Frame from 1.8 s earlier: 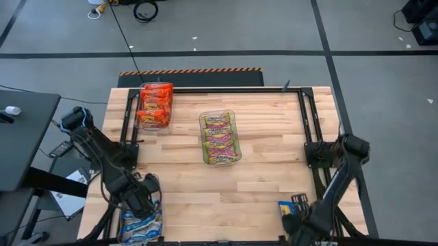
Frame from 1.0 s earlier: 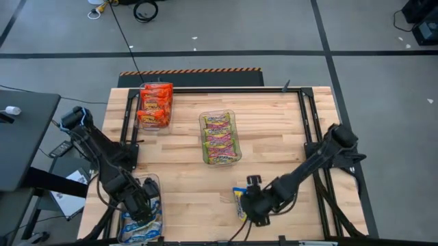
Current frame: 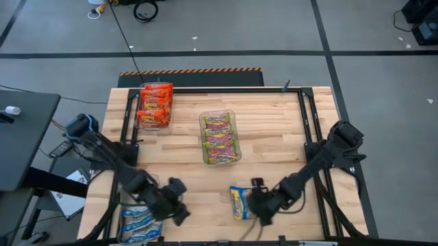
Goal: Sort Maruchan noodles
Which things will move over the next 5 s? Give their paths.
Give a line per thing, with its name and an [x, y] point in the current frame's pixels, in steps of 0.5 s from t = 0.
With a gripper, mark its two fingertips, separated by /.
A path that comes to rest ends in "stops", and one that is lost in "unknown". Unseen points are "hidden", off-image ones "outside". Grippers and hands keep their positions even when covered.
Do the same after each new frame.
blue and yellow noodle packet: [244, 203] [242, 202] [244, 202] [247, 202] [247, 202] [248, 201] [247, 199] [206, 198] [158, 191] [146, 192] [145, 194]
robot's left gripper: [184, 209]/[189, 215] [220, 204]/[226, 206] [231, 204]/[236, 205] [233, 202]/[239, 203] [234, 199]/[241, 201] [236, 200]/[243, 200] [238, 198]/[239, 198] [206, 198]/[206, 199] [149, 180]/[150, 182] [138, 184]/[139, 186] [139, 210]/[139, 212]
robot's right gripper: [253, 209]/[250, 199] [248, 200]/[247, 189] [279, 194]/[281, 184] [288, 198]/[292, 188] [290, 200]/[293, 190] [290, 201]/[293, 190] [289, 199]/[291, 188] [273, 189]/[276, 179] [239, 179]/[242, 169] [212, 190]/[216, 182] [206, 194]/[210, 186]

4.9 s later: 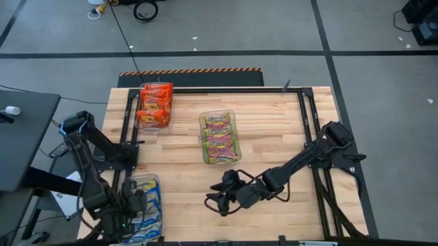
robot's left gripper: [139, 208]/[139, 210] [136, 202]/[137, 210] [134, 183]/[139, 189] [137, 184]/[143, 188] [134, 192]/[134, 192] [135, 193]/[136, 194] [131, 204]/[136, 209] [182, 172]/[184, 178] [187, 134]/[187, 134] [177, 133]/[177, 133] [169, 148]/[169, 149]
robot's right gripper: [207, 195]/[211, 188] [202, 187]/[205, 180] [205, 196]/[206, 188] [207, 199]/[209, 191] [210, 206]/[211, 197] [212, 200]/[214, 192] [213, 197]/[214, 189] [221, 172]/[221, 170] [256, 151]/[256, 150] [267, 132]/[267, 132] [272, 128]/[272, 127]

